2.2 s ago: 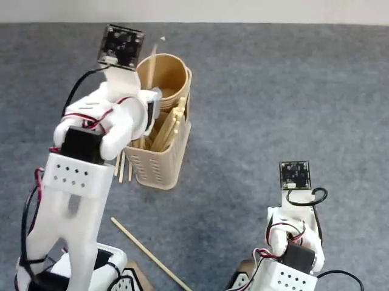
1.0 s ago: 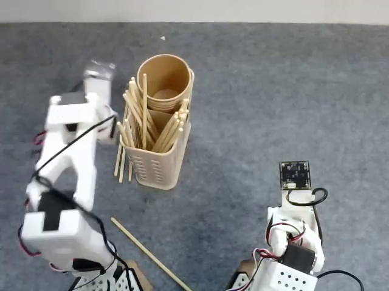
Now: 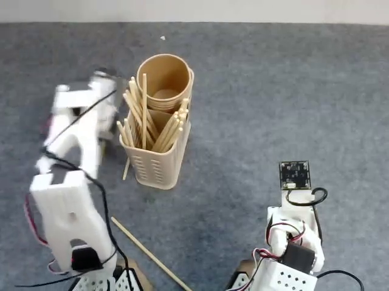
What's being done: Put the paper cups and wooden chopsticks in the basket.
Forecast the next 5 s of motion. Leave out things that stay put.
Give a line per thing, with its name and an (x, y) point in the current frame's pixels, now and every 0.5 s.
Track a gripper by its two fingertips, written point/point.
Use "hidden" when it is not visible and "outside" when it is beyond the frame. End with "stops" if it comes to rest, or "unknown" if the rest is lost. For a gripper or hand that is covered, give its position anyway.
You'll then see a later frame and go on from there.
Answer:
wooden chopstick: (106, 120) (56, 35) (116, 52) (142, 58) (168, 64) (176, 111) stops
wooden chopstick: (112, 125) (111, 122) (111, 122) (111, 122) (111, 122) (111, 122) (111, 122) (111, 122) (107, 122) (94, 119) (95, 118)
wooden chopstick: (134, 135) (134, 135) (134, 135) (134, 135) (134, 135) (134, 135) (134, 135) (134, 135) (129, 133) (111, 125) (107, 121)
left gripper: (103, 124)/(108, 125) (52, 47)/(57, 47) (112, 58)/(121, 59) (136, 71)/(144, 72) (160, 84)/(167, 85) (105, 75)/(124, 75) (61, 90)/(80, 90) (104, 130)/(119, 132) (113, 132)/(127, 138) (90, 128)/(107, 136) (90, 125)/(104, 131)

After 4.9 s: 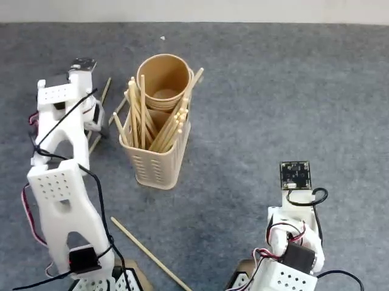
beige plastic basket: (157, 130) (157, 130) (157, 130) (157, 130) (157, 130) (157, 130) (157, 130) (157, 130) (163, 130) (182, 134) (203, 133)
stack of paper cups: (164, 87) (164, 87) (164, 87) (164, 87) (164, 87) (164, 87) (164, 87) (164, 87) (172, 93) (205, 111) (239, 146)
bundle of wooden chopsticks: (154, 130) (154, 130) (154, 130) (154, 130) (154, 130) (154, 130) (154, 130) (154, 130) (164, 139) (184, 152) (197, 164)
wooden chopstick: (143, 118) (143, 118) (143, 118) (143, 118) (143, 119) (142, 121) (142, 121) (142, 121) (148, 130) (172, 140) (194, 155)
wooden chopstick: (176, 111) (176, 111) (176, 111) (176, 111) (175, 114) (173, 118) (172, 119) (172, 119) (178, 128) (196, 144) (204, 163)
wooden chopstick: (95, 119) (94, 113) (90, 72) (114, 60) (154, 64) (167, 98) (166, 121) (166, 121) (173, 129) (191, 146) (201, 165)
wooden chopstick: (109, 123) (95, 115) (92, 72) (115, 59) (155, 64) (170, 102) (170, 126) (170, 126) (175, 136) (191, 152) (200, 166)
left gripper: (90, 127)/(106, 134) (91, 118)/(97, 120) (87, 73)/(94, 75) (112, 60)/(120, 61) (148, 79)/(156, 79) (139, 97)/(155, 101) (101, 147)/(118, 155) (106, 184)/(111, 200) (112, 193)/(114, 208) (122, 196)/(123, 212) (144, 180)/(145, 196)
right gripper: (292, 205)/(298, 205) (292, 205)/(298, 205) (292, 205)/(298, 205) (292, 205)/(298, 205) (292, 205)/(298, 205) (292, 205)/(298, 205) (292, 205)/(298, 205) (292, 205)/(298, 205) (292, 205)/(298, 205) (292, 205)/(298, 205) (280, 202)/(286, 201)

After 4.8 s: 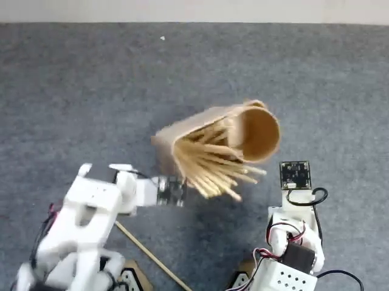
beige plastic basket: (205, 139) (201, 124) stops
stack of paper cups: (247, 133) (227, 164) stops
bundle of wooden chopsticks: (207, 162) (182, 166) (188, 167) stops
wooden chopstick: (202, 147) (181, 166) (187, 167) stops
wooden chopstick: (216, 160) (185, 168) (191, 170) (191, 170) (191, 170) (191, 170) (191, 165) stops
wooden chopstick: (213, 163) (182, 168) (188, 169) (188, 169) (188, 169) (188, 169) (188, 166) stops
wooden chopstick: (210, 166) (184, 166) (190, 167) stops
wooden chopstick: (153, 256) (153, 256) (153, 256) (153, 256) (156, 256) (168, 224) (146, 195) (143, 193) (153, 184) (109, 87) (90, 121)
left gripper: (131, 194)/(131, 209) (162, 159)/(166, 175) (171, 153)/(176, 169) (120, 208)/(119, 224) (126, 222)/(125, 235) (126, 222)/(125, 227) (105, 201)/(107, 206) (101, 201)/(104, 206) (120, 191)/(122, 196) (94, 117)/(100, 120) (81, 149)/(90, 150)
right gripper: (292, 205)/(298, 205) (263, 196)/(269, 195) (263, 196)/(269, 195) (288, 204)/(294, 204) (297, 207)/(303, 207) stops

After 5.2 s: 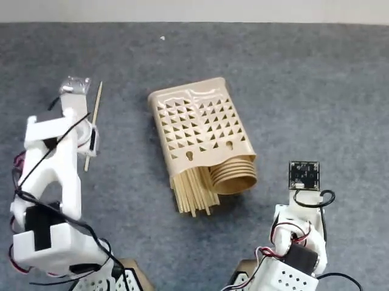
beige plastic basket: (201, 125) (201, 125) (201, 124) (197, 117) (195, 114) (193, 112) (192, 112) (192, 113) (192, 113) (192, 112) (191, 109)
stack of paper cups: (229, 164) (229, 164) (229, 163) (220, 159) (215, 157) (212, 156) (212, 156) (213, 156) (213, 156) (212, 156) (210, 152)
bundle of wooden chopsticks: (187, 165) (187, 165) (187, 164) (178, 153) (175, 148) (173, 146) (173, 146) (173, 147) (173, 147) (172, 146) (172, 141)
wooden chopstick: (185, 165) (185, 165) (185, 164) (177, 153) (174, 148) (172, 146) (172, 146) (171, 147) (171, 147) (171, 146) (171, 141)
wooden chopstick: (190, 165) (190, 165) (190, 164) (182, 153) (178, 148) (176, 146) (176, 146) (176, 147) (176, 147) (176, 146) (175, 141)
wooden chopstick: (187, 166) (187, 166) (187, 165) (179, 154) (175, 150) (173, 147) (173, 148) (173, 148) (173, 148) (173, 147) (172, 143)
wooden chopstick: (188, 165) (188, 165) (188, 164) (180, 153) (177, 148) (174, 146) (174, 146) (174, 147) (174, 147) (174, 146) (173, 141)
left gripper: (77, 150)/(92, 152) (114, 102)/(130, 107) (153, 96)/(167, 102) (156, 87)/(170, 92) (157, 84)/(171, 89) (156, 83)/(170, 89) (157, 100)/(170, 110) (158, 117)/(171, 131) (161, 135)/(170, 151) (160, 143)/(166, 156) (158, 141)/(162, 148)

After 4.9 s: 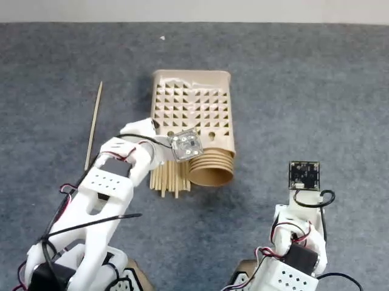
beige plastic basket: (191, 112) (190, 101) (190, 95) (190, 90) (187, 83) (170, 79) (163, 98) (151, 112) stops
stack of paper cups: (211, 155) (207, 141) (210, 115) (212, 89) (209, 64) (187, 48) (179, 56) (159, 67) stops
bundle of wooden chopsticks: (172, 144) (171, 130) (174, 123) (178, 116) (179, 108) (172, 101) (164, 107) (143, 109) (138, 109) (133, 109) (130, 109)
wooden chopstick: (171, 144) (170, 130) (173, 123) (177, 116) (178, 108) (170, 101) (163, 107) (141, 109) (137, 109) (133, 109) (130, 109)
wooden chopstick: (175, 144) (173, 130) (177, 123) (181, 115) (182, 107) (174, 99) (167, 104) (145, 107) (141, 107) (136, 107) (134, 107)
wooden chopstick: (172, 145) (171, 132) (174, 124) (178, 116) (179, 108) (172, 101) (164, 106) (143, 109) (138, 109) (134, 109) (131, 109)
wooden chopstick: (173, 144) (172, 130) (176, 123) (179, 116) (181, 108) (173, 101) (166, 106) (144, 109) (139, 109) (135, 109) (132, 109)
left gripper: (159, 144)/(162, 152) (157, 126)/(162, 131) (158, 107)/(163, 112) (159, 89)/(163, 94) (157, 73)/(161, 78) (143, 72)/(148, 76) (129, 86)/(136, 89) (102, 98)/(119, 101) (96, 107)/(111, 111) (90, 117)/(103, 121) (89, 123)/(97, 126)

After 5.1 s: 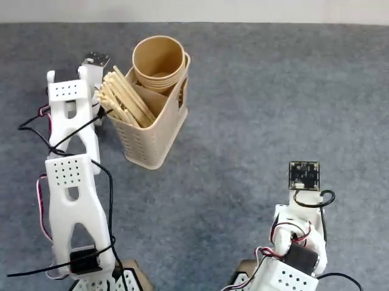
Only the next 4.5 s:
wooden chopstick: (93, 125) (61, 106) hidden hidden (173, 56) (166, 79) (159, 102) (157, 112) stops
left gripper: (91, 124)/(96, 126) (58, 106)/(64, 107) (79, 42)/(86, 44) (119, 58)/(126, 61) (159, 75)/(165, 78) (131, 107)/(144, 110) (103, 139)/(122, 142) (99, 169)/(113, 171) (107, 194)/(114, 195) (108, 205)/(115, 206)
right gripper: (298, 205)/(305, 205) (298, 205)/(305, 205) (298, 205)/(305, 205) (298, 205)/(305, 205) (298, 205)/(305, 205) (295, 206)/(301, 206) (292, 206)/(298, 206) (291, 207)/(297, 207) (292, 207)/(298, 207) (295, 209)/(301, 209)

